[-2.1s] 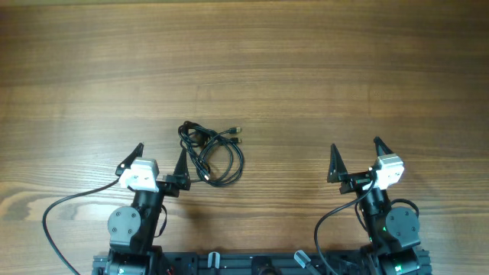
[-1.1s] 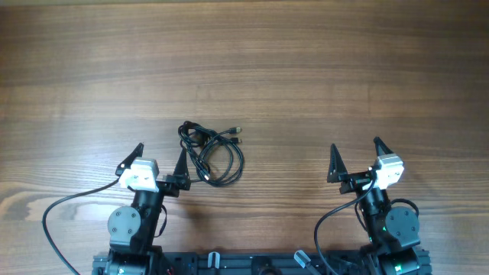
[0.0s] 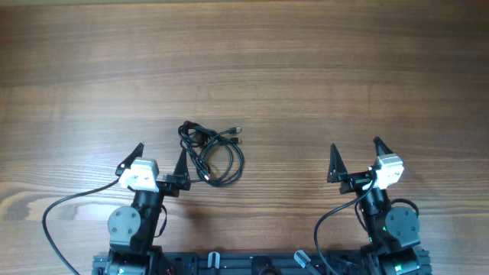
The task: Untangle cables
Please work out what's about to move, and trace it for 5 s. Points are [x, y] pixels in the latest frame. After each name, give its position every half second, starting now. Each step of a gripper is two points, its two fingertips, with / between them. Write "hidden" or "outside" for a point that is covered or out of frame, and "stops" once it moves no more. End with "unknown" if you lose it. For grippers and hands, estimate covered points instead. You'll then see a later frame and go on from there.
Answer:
tangled black cables: [212, 153] [212, 153] [212, 153] [212, 153] [212, 153] [212, 153] [211, 155] [215, 151] [231, 129] [229, 126] [232, 140]
robot's left gripper: [143, 144]/[183, 149] [155, 143]/[193, 153] [151, 132]/[191, 138] [163, 127]/[199, 125] [170, 137]/[205, 133] [170, 146]/[203, 135] [179, 144]/[196, 138] [187, 137]/[188, 137] [204, 110]/[205, 110] [199, 108]/[200, 109] [203, 110]/[204, 111]
robot's right gripper: [333, 145]/[373, 138] [333, 145]/[373, 138] [333, 145]/[373, 138] [333, 145]/[373, 138] [333, 145]/[373, 138] [333, 145]/[373, 138] [333, 145]/[373, 138] [333, 145]/[373, 138] [333, 145]/[373, 138] [321, 153]/[354, 136] [290, 146]/[316, 126]

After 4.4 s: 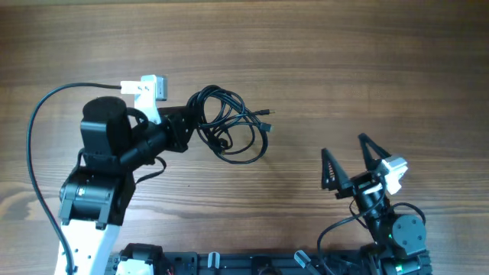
tangled black cables: [228, 123] [232, 138] [235, 152] [240, 164] [251, 174] [253, 175] [252, 174] [253, 165] [253, 163] [243, 150] [241, 136]
robot's left gripper: [199, 109]/[200, 109] [200, 108]/[200, 108] [212, 131]/[212, 132] [221, 142]/[221, 143] [237, 150]/[237, 150] [238, 149]/[239, 150] [238, 149]/[238, 150] [233, 142]/[239, 150] [227, 142]/[227, 142] [212, 133]/[212, 133] [207, 131]/[207, 131]
robot's right gripper: [325, 149]/[359, 135] [304, 149]/[333, 129] [272, 137]/[288, 111] [265, 146]/[274, 119] [255, 154]/[257, 134] [254, 148]/[255, 132] [253, 142]/[254, 139] [254, 140]/[254, 138] [253, 136]/[253, 135] [254, 121]/[254, 119] [257, 101]/[257, 101]

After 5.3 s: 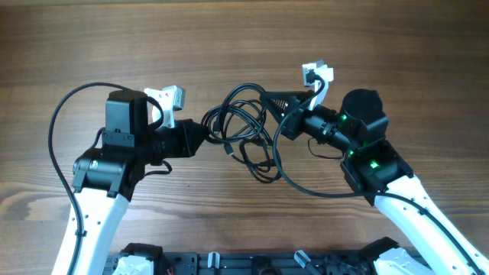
tangled black cables: [241, 131] [218, 143] [225, 145] [247, 141] [249, 137] [252, 134] [254, 134] [256, 139] [247, 144] [257, 142] [264, 139]
robot's left gripper: [207, 131]/[207, 131] [202, 129]/[202, 129] [225, 124]/[225, 124] [234, 133]/[234, 133] [227, 126]/[227, 126] [227, 126]/[227, 126] [236, 125]/[236, 125] [244, 126]/[244, 126] [220, 100]/[220, 100] [208, 95]/[208, 95] [195, 124]/[223, 116]
robot's right gripper: [263, 94]/[263, 94] [277, 103]/[280, 104] [256, 131]/[272, 107] [253, 139]/[257, 113] [265, 98]/[271, 96] [262, 148]/[262, 105] [264, 123]/[271, 94] [267, 114]/[267, 113] [269, 133]/[269, 133] [276, 149]/[276, 149] [275, 135]/[275, 135]

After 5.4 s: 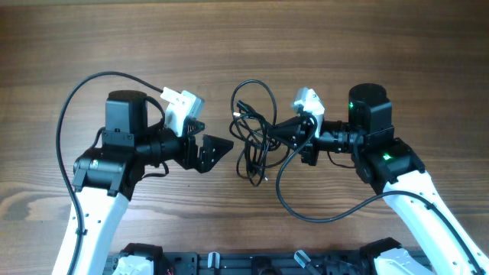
tangled black cables: [256, 134] [254, 138] [251, 141] [249, 140] [248, 134] [242, 127] [230, 122] [234, 124] [234, 126] [228, 130] [219, 134]
robot's left gripper: [205, 126]/[232, 144] [221, 113]/[221, 113] [217, 125]/[234, 147] [228, 127]/[229, 128] [228, 103]/[228, 103] [213, 106]/[213, 106] [215, 103]/[215, 103] [220, 106]/[220, 106] [220, 108]/[220, 108] [217, 109]/[217, 110] [183, 121]/[183, 121]
robot's right gripper: [268, 132]/[268, 132] [265, 149]/[265, 149] [265, 133]/[265, 133] [263, 142]/[263, 142] [263, 144]/[263, 144] [265, 120]/[265, 120] [263, 135]/[279, 114] [254, 133]/[258, 110] [249, 127]/[249, 110] [244, 123]/[244, 123] [247, 118]/[247, 116]

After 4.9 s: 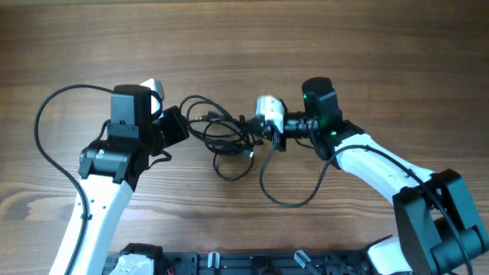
tangled black cables: [222, 135] [213, 131] [213, 133] [215, 135] [213, 132] [197, 108] [186, 92] [199, 107] [203, 112] [209, 112] [214, 112]
robot's left gripper: [184, 119]/[184, 119] [181, 121]/[181, 121] [167, 137]/[200, 121] [178, 135]/[212, 133] [203, 136]/[219, 145] [190, 82]/[190, 82] [170, 86]/[170, 86] [186, 93]/[187, 93] [198, 96]/[198, 96] [166, 111]/[202, 111] [176, 108]/[208, 128]
robot's right gripper: [241, 128]/[241, 128] [250, 116]/[269, 105] [252, 129]/[270, 119] [246, 136]/[265, 125] [247, 135]/[267, 125] [245, 138]/[263, 128] [231, 123]/[231, 104] [220, 116]/[224, 104] [214, 116]/[215, 113] [219, 107]/[220, 107] [225, 94]/[225, 94]

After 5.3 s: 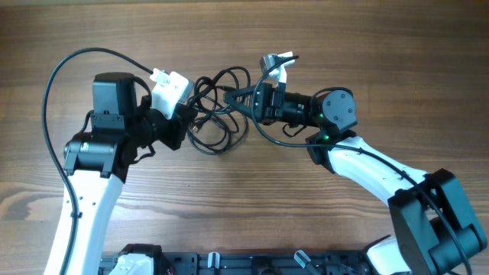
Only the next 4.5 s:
tangled black cables: [217, 112] [213, 113] [222, 108] [231, 106] [230, 114] [202, 110] [182, 124] [191, 154] stops
robot's left gripper: [196, 111]/[196, 111] [162, 103]/[163, 103] [139, 120]/[181, 120] [184, 101]/[214, 119] [211, 94]/[222, 113] [191, 76]/[191, 76] [104, 62]/[158, 79] [138, 123]/[177, 132] [150, 113]/[184, 121] [144, 105]/[167, 130]
robot's right gripper: [224, 98]/[224, 98] [236, 94]/[236, 94] [240, 75]/[240, 75] [244, 75]/[244, 75] [244, 78]/[244, 78] [261, 60]/[257, 72] [259, 89]/[265, 118] [258, 89]/[267, 112] [257, 91]/[270, 106] [258, 100]/[274, 112]

